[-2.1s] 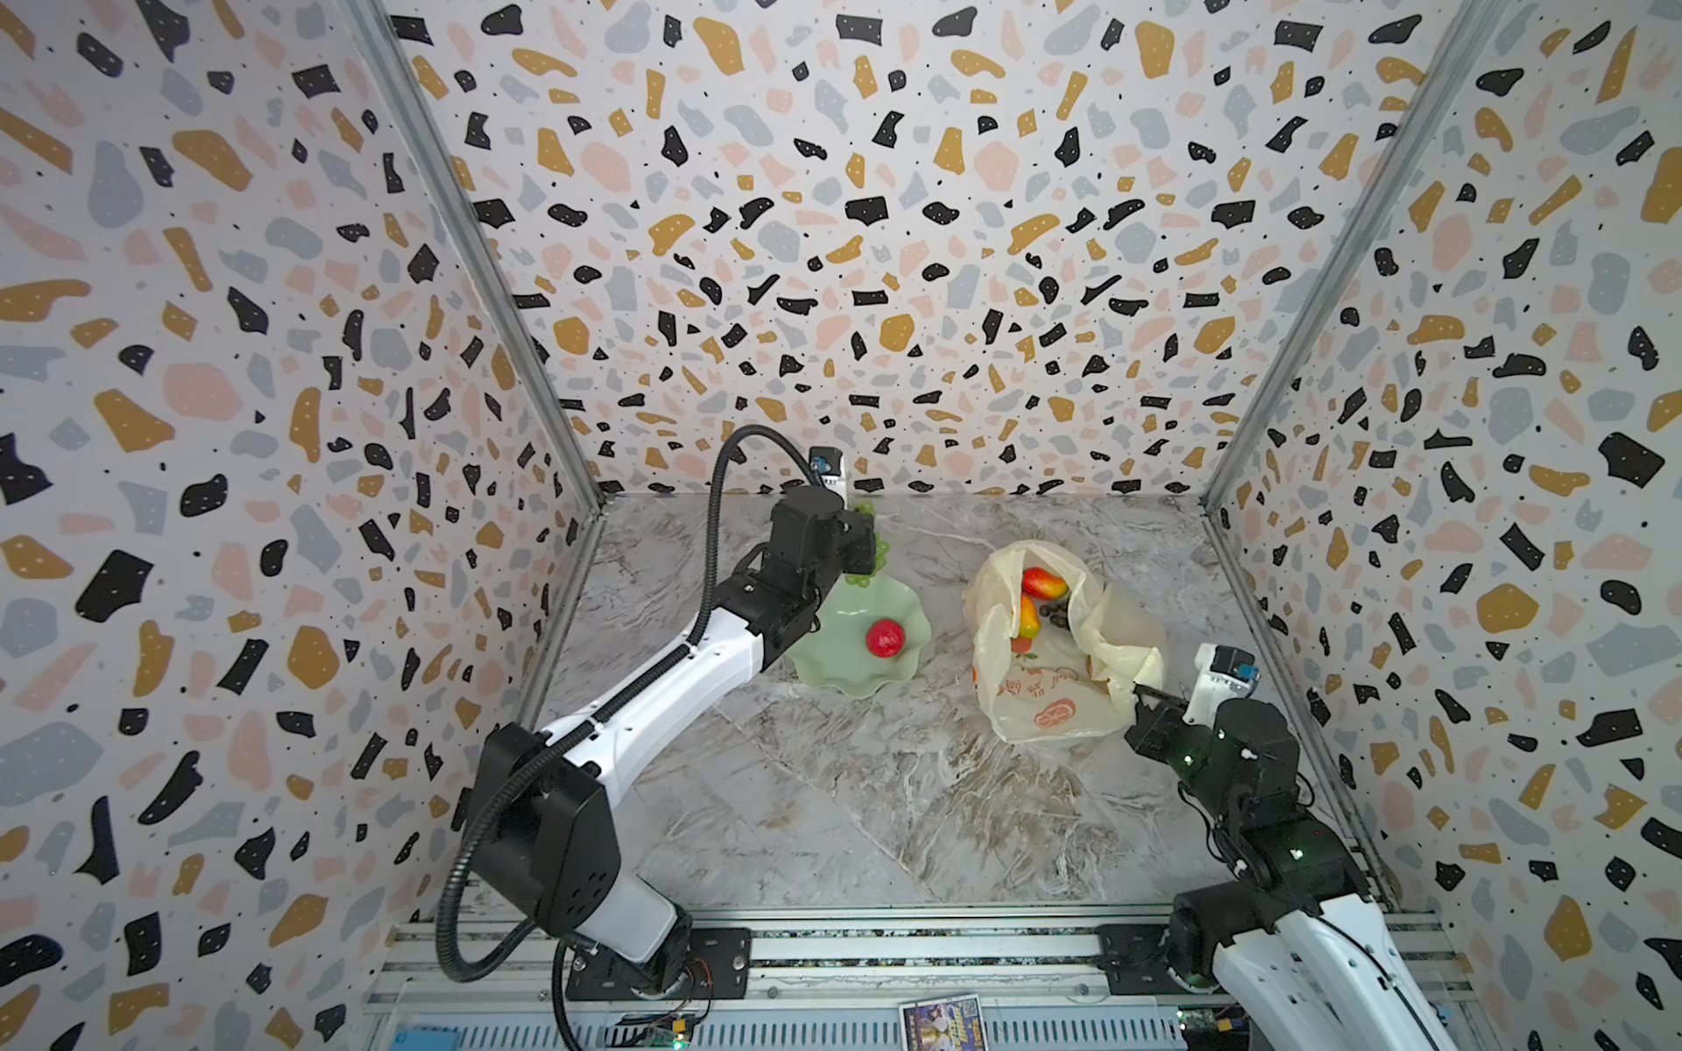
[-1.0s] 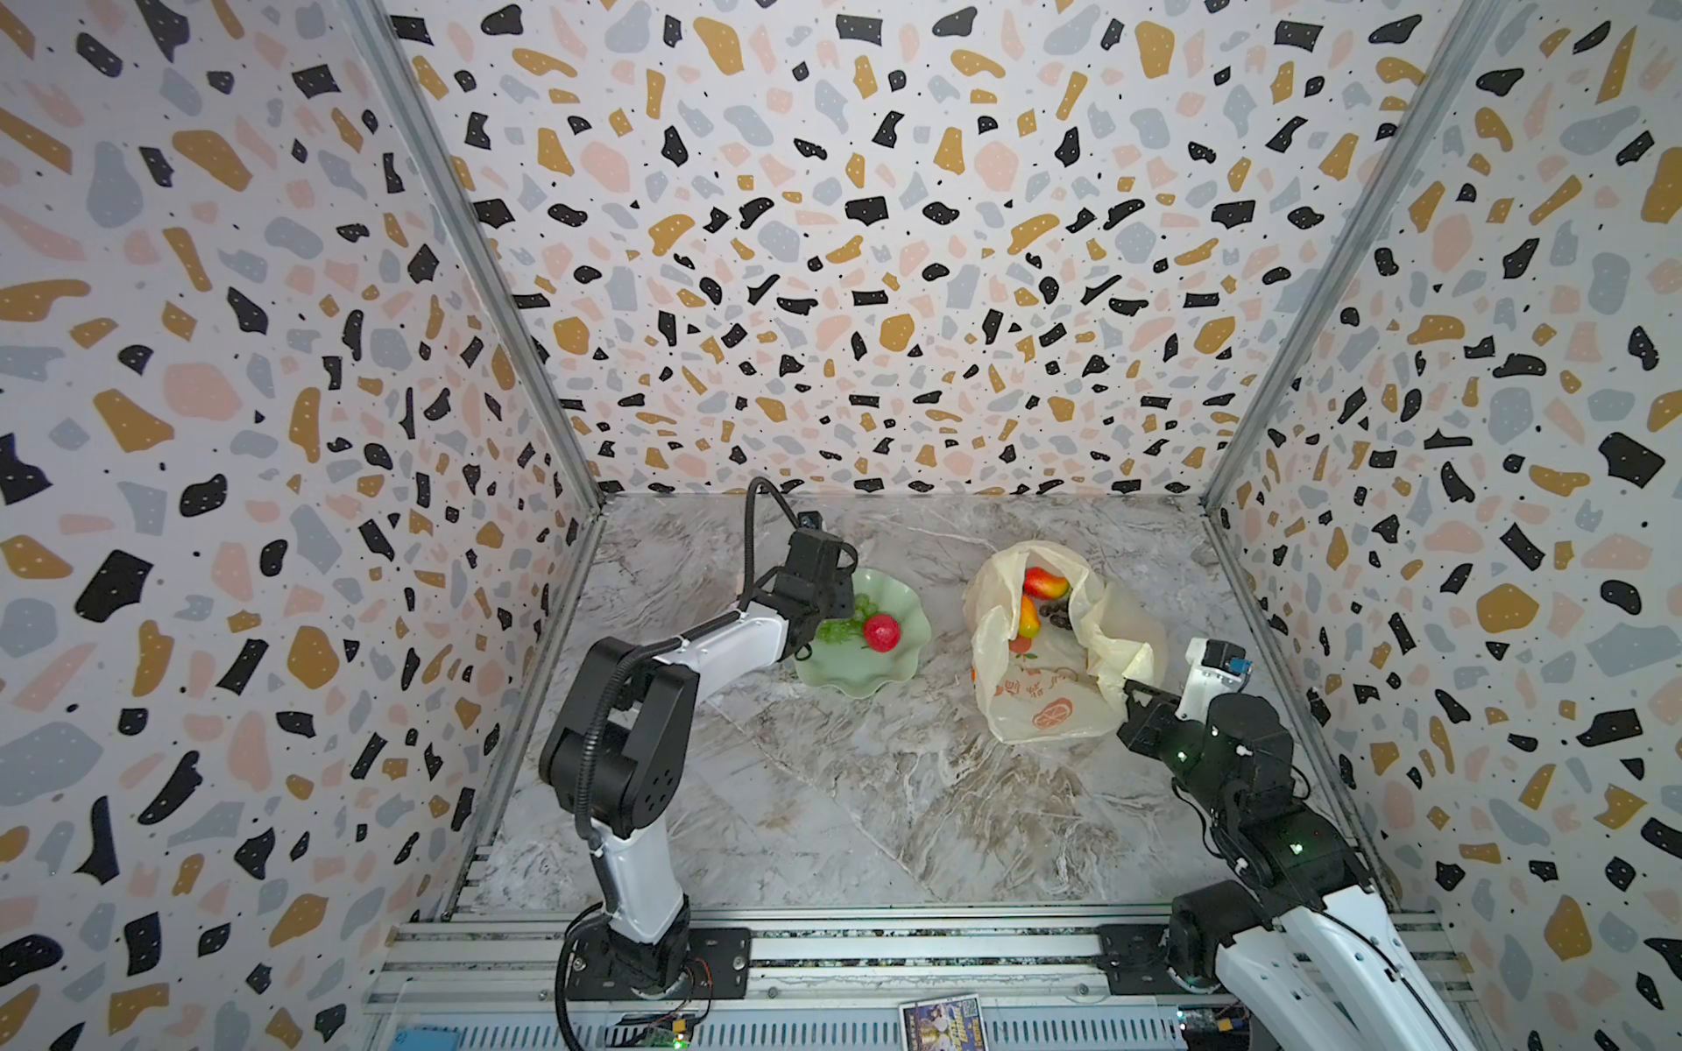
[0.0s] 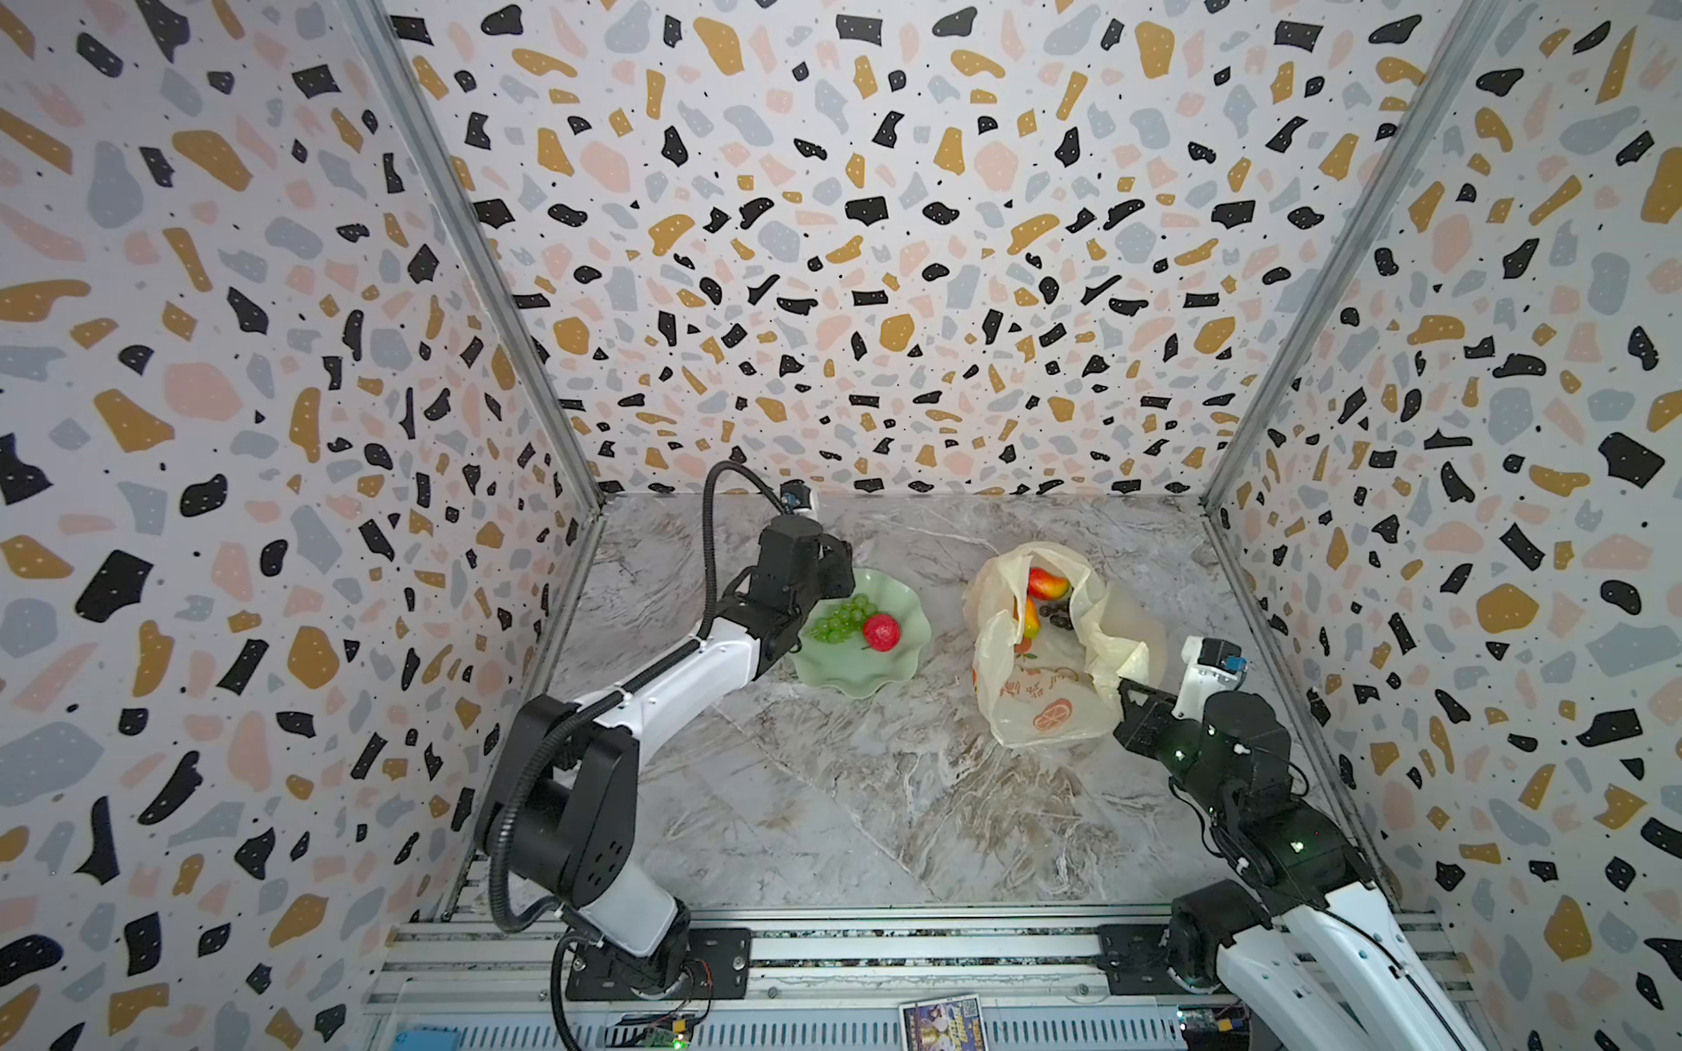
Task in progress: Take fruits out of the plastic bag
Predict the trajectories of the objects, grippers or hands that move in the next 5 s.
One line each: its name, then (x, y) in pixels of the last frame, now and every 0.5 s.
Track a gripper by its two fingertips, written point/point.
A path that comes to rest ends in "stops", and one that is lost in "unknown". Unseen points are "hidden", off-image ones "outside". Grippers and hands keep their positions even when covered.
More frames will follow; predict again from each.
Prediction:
robot's left gripper: (813, 551)/(847, 549) (885, 529)/(918, 535) (1045, 583)/(1075, 603) (1100, 629)/(1126, 647) (1075, 657)/(1100, 678) (1093, 644)/(1118, 663) (1050, 618)/(1079, 628) (998, 617)/(1028, 620) (1053, 609)/(1083, 615) (1082, 604)/(1115, 612) (1068, 622)/(1105, 629)
robot's right gripper: (1122, 684)/(1123, 684) (1125, 685)/(1126, 685) (1131, 680)/(1131, 680) (1150, 673)/(1150, 673) (1157, 671)/(1158, 671) (1160, 669)/(1160, 669) (1160, 680)/(1161, 680) (1153, 710)/(1154, 710) (1147, 722)/(1148, 722) stops

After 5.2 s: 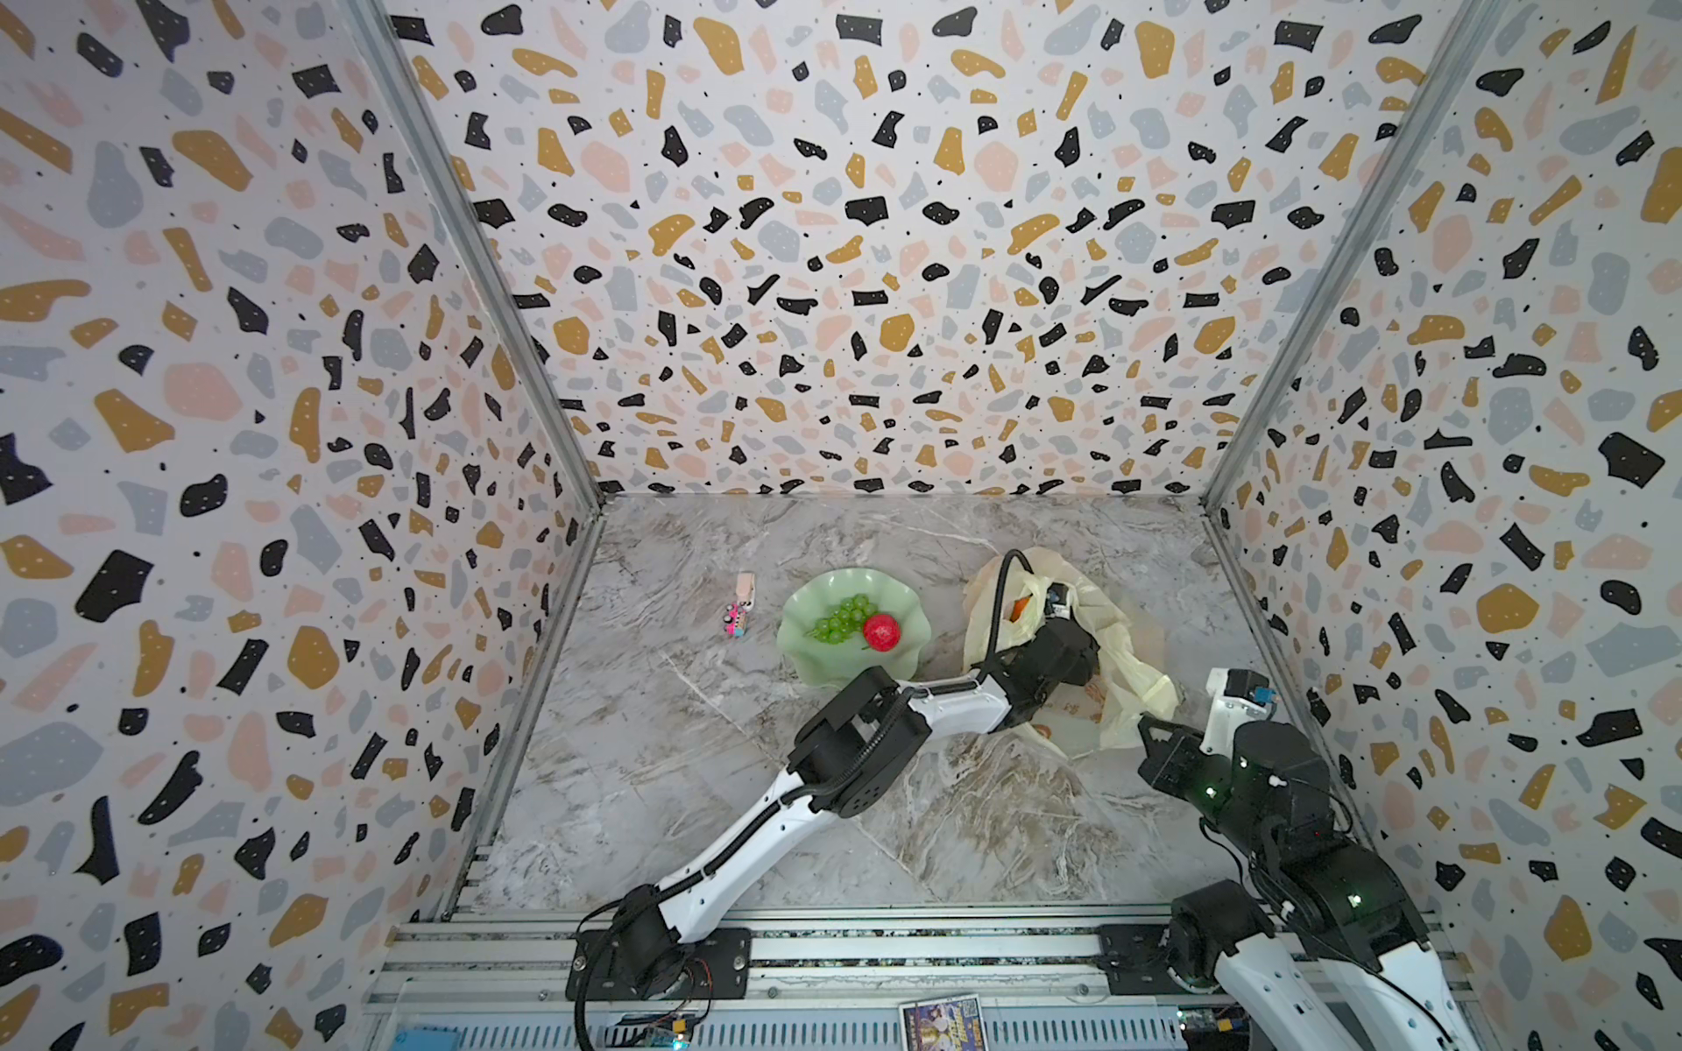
dark purple grape bunch: hidden (1091, 623) (1091, 621) (1091, 620) (1092, 620) (1093, 620) (1100, 599) (1108, 573) (1075, 556) (1033, 541) (883, 547)
robot's left gripper: (1055, 633)/(1091, 640) (1068, 619)/(1104, 627) (1067, 610)/(1102, 614) (1078, 613)/(1086, 613) (1082, 614)/(1083, 614) (1092, 589)/(1093, 589) (1101, 572)/(1102, 572) (1116, 543)/(1117, 544) (1110, 523)/(1111, 523) (1037, 499)/(1038, 500) (868, 512)/(869, 512)
robot's right gripper: (1142, 722)/(1143, 722) (1161, 695)/(1161, 695) (1155, 704)/(1156, 704) (1155, 704)/(1156, 704) (1156, 704)/(1156, 704) (1157, 702)/(1158, 702) (1165, 689)/(1166, 689) (1156, 688)/(1157, 688) (1156, 693)/(1156, 693) (1152, 701)/(1153, 701) (1135, 727)/(1136, 727)

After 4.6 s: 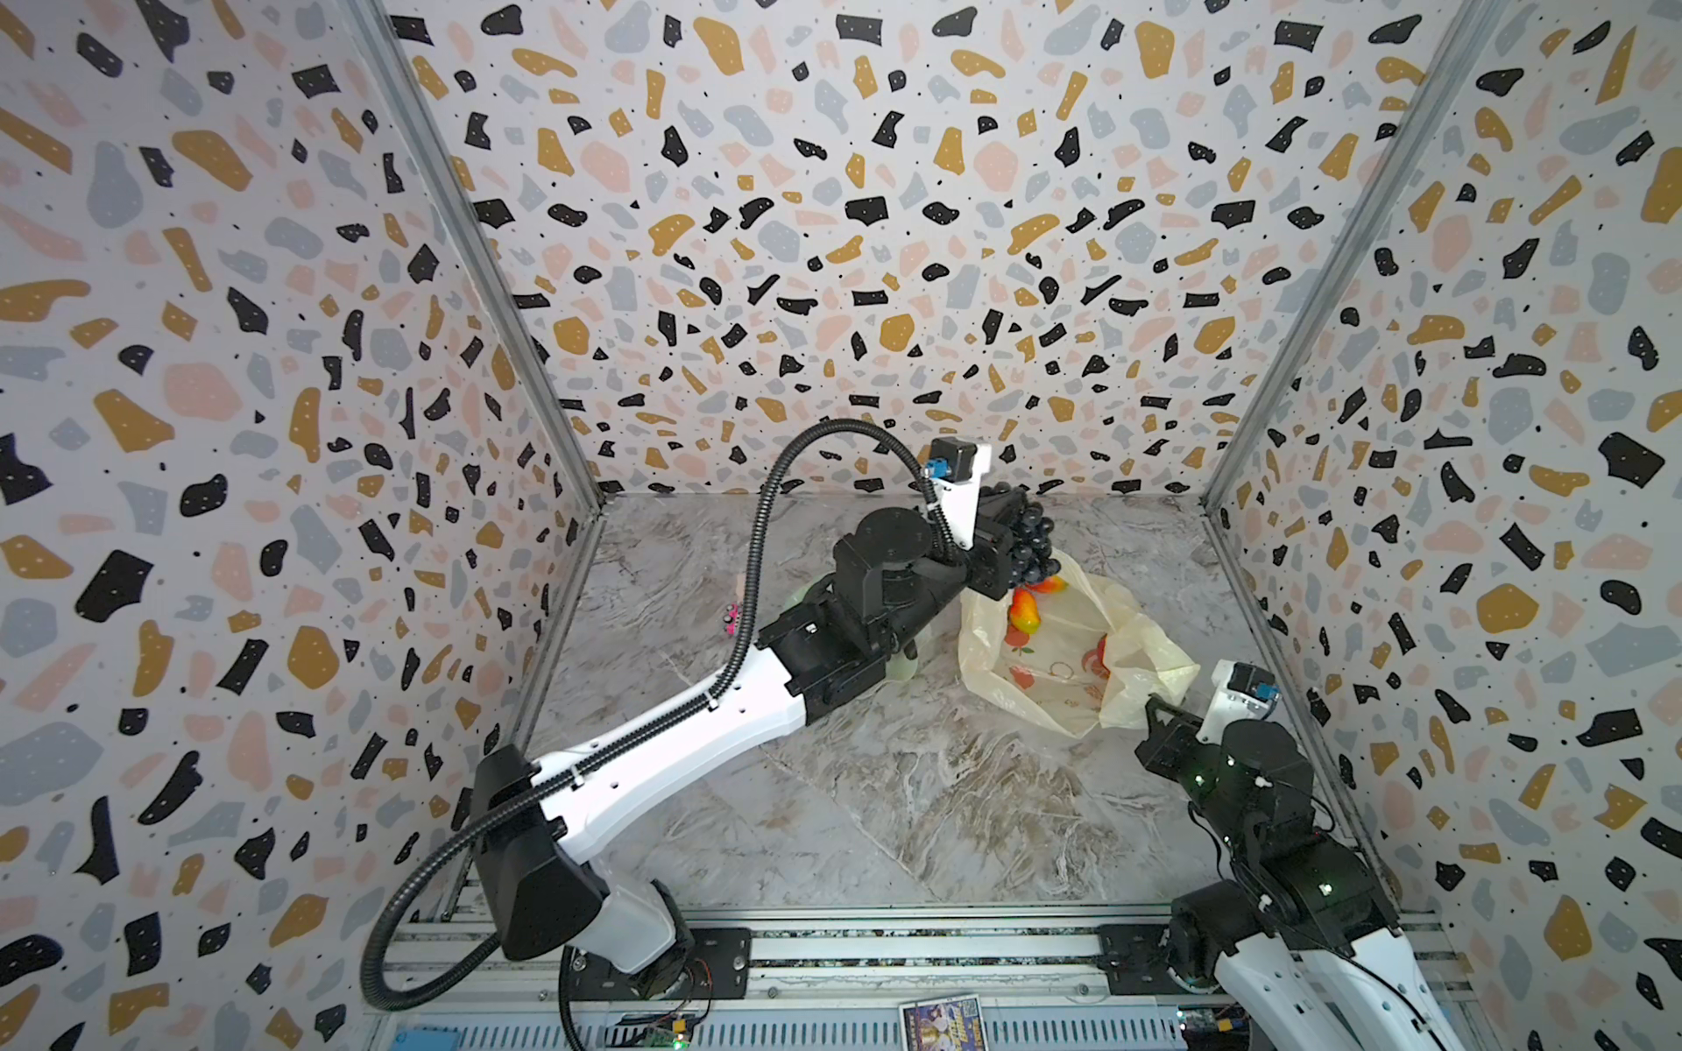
dark purple grape bunch: (1025, 539) (871, 555) (845, 601) (853, 640) (847, 656) stops
robot's left gripper: (1010, 496)/(1011, 496) (843, 522)/(843, 522) (828, 576)/(829, 576) (836, 618)/(837, 618) (802, 631)/(826, 624) (823, 635)/(846, 632) (830, 658)/(849, 658) (837, 634)/(858, 634) (975, 574)/(998, 585) (1071, 630)/(1093, 643) (1052, 625)/(1079, 636)
robot's right gripper: (1151, 703)/(1151, 703) (1133, 731)/(1133, 731) (1125, 733)/(1125, 734) (1122, 734)/(1122, 735) (1121, 735)/(1122, 735) (1121, 735)/(1121, 735) (1120, 735)/(1121, 736) (1124, 733)/(1125, 733) (1140, 705)/(1141, 705) stops

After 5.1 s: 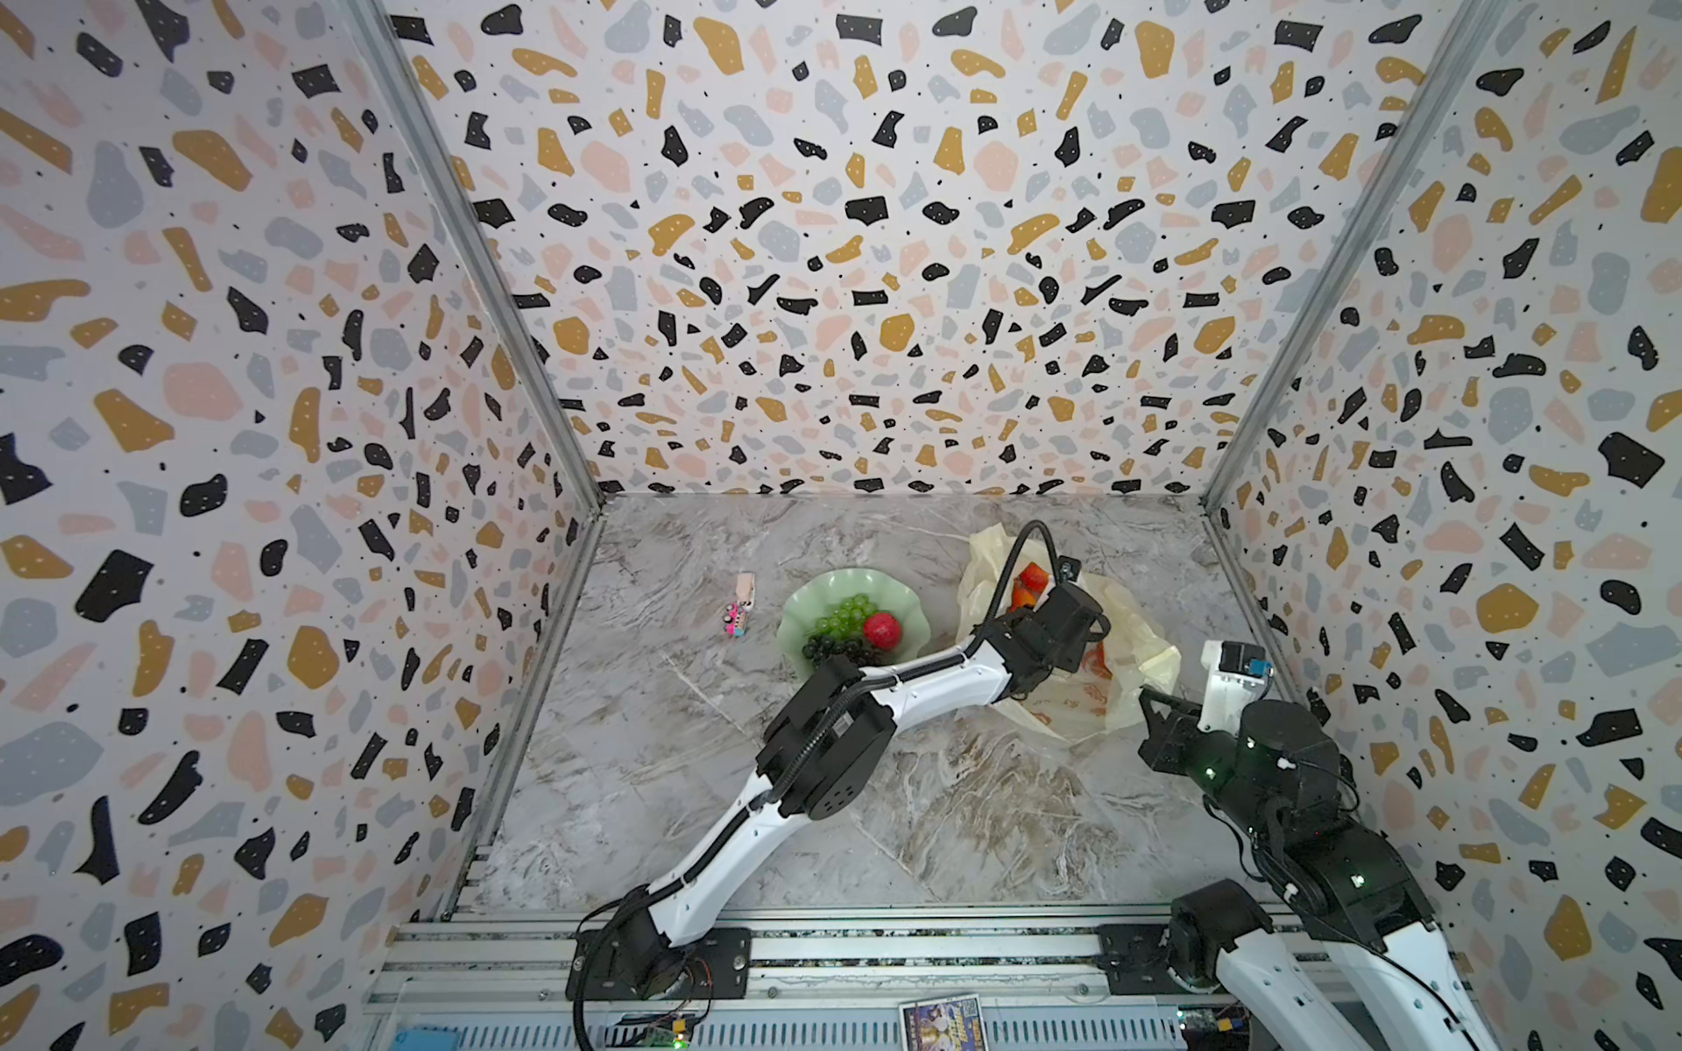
robot's left gripper: (1044, 617)/(1072, 627) (1012, 591)/(1044, 595) (1029, 600)/(1062, 607) (1053, 615)/(1081, 624) (1047, 581)/(1081, 591) (1019, 575)/(1054, 584) (1013, 582)/(1045, 593) (1025, 589)/(1056, 600) (986, 569)/(1021, 580) (986, 580)/(1015, 589) (1002, 564)/(1032, 575)

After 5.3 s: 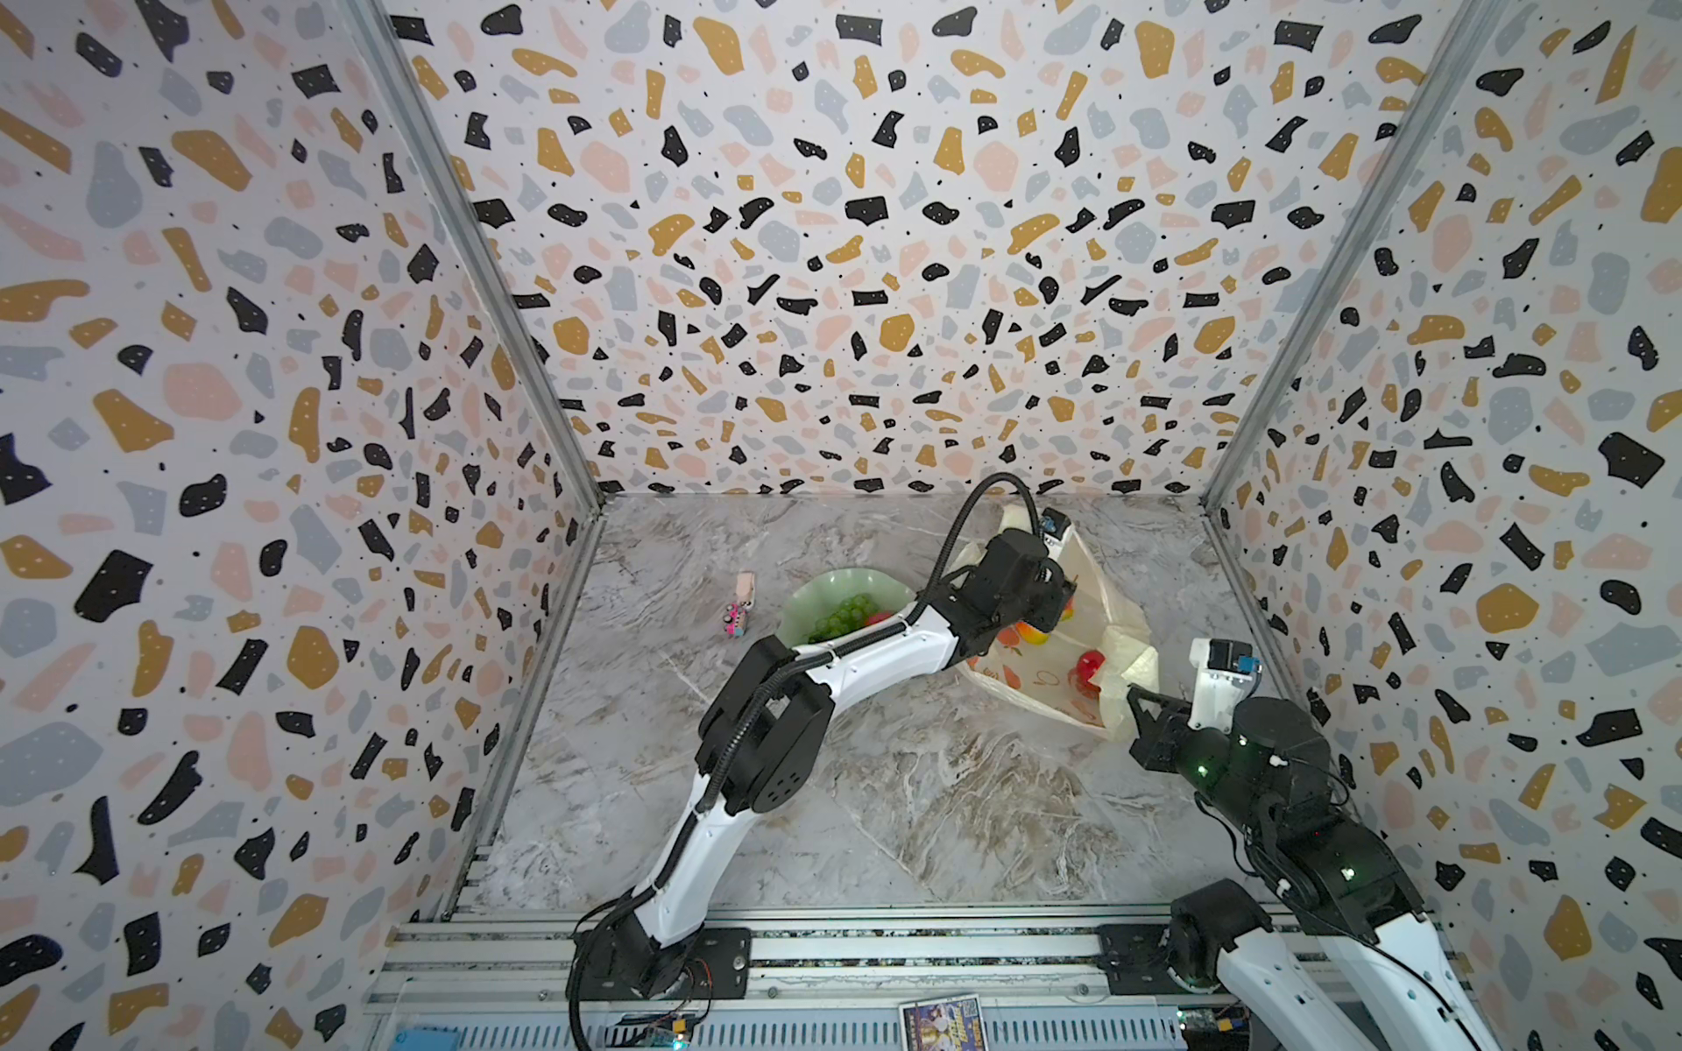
bright red fruit: (1088, 670) hidden (1043, 641) (1042, 641) (1041, 640) (1041, 636) (1039, 632) (1035, 630) (1042, 630) (1054, 627) (1033, 575)
red-yellow mango: (1030, 625) (1054, 650) (1054, 652) (1051, 652) (1049, 652) hidden hidden hidden (1054, 635) stops
cream plastic bag: (1059, 623) (1057, 647) (1052, 654) (1057, 665) (1062, 671) (1062, 667) stops
robot's left gripper: (1042, 571)/(1071, 586) (1021, 617)/(1048, 632) (990, 633)/(1022, 653) (1034, 614)/(1062, 632) (1007, 646)/(1038, 664) (1003, 630)/(1034, 644) (1004, 640)/(1039, 656) (1015, 625)/(1047, 638) (1023, 626)/(1052, 639) (1040, 618)/(1067, 638) (1036, 578)/(1063, 605)
robot's right gripper: (1131, 693)/(1132, 693) (1132, 691)/(1133, 692) (1133, 694)/(1134, 694) (1121, 745)/(1121, 746) (1120, 747)/(1121, 747) (1120, 747)/(1121, 747) (1120, 747)/(1121, 747) (1119, 747)/(1120, 748) (1119, 747)/(1120, 748) (1127, 735)/(1128, 735) (1123, 718)/(1124, 718)

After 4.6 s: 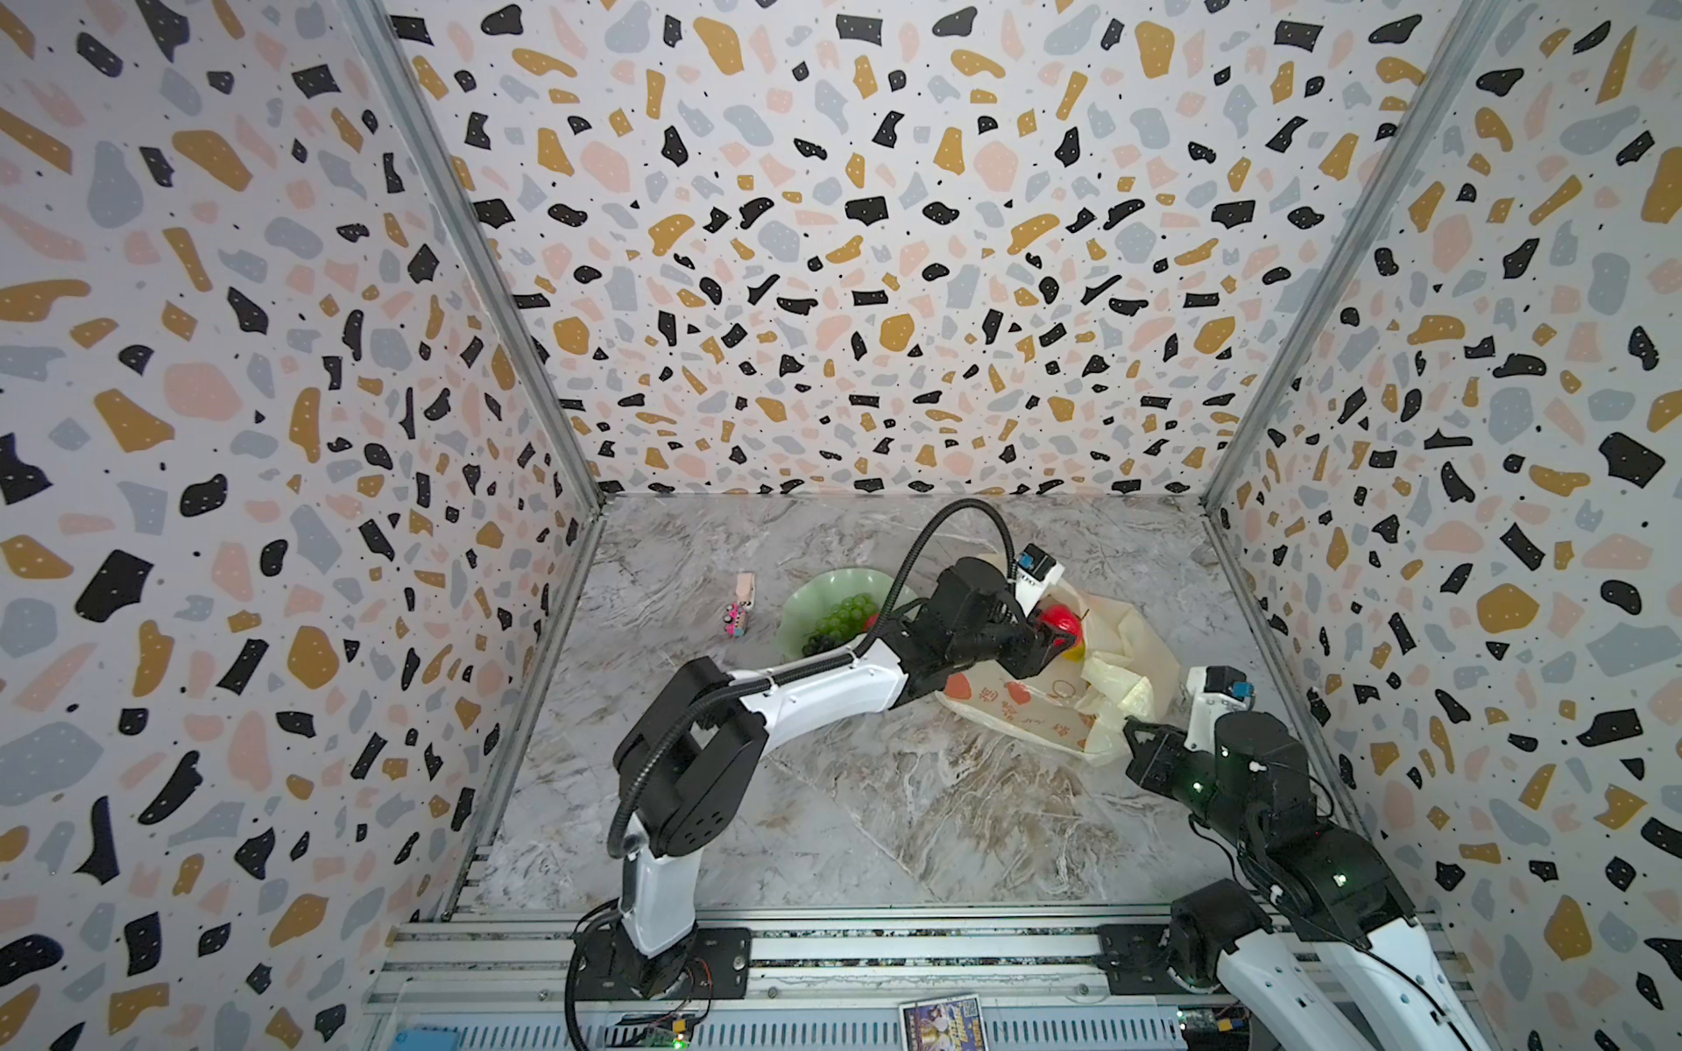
bright red fruit: (1056, 625) (1025, 557) hidden hidden hidden hidden hidden hidden (875, 583) hidden hidden
robot's left gripper: (1044, 617)/(1070, 638) (1004, 543)/(1034, 567) (861, 512)/(895, 521) (826, 560)/(858, 566) (805, 582)/(836, 587) (815, 583)/(846, 588) (842, 571)/(872, 577) (849, 575)/(885, 585) (845, 566)/(887, 580) (877, 536)/(913, 554) (1050, 601)/(1070, 630)

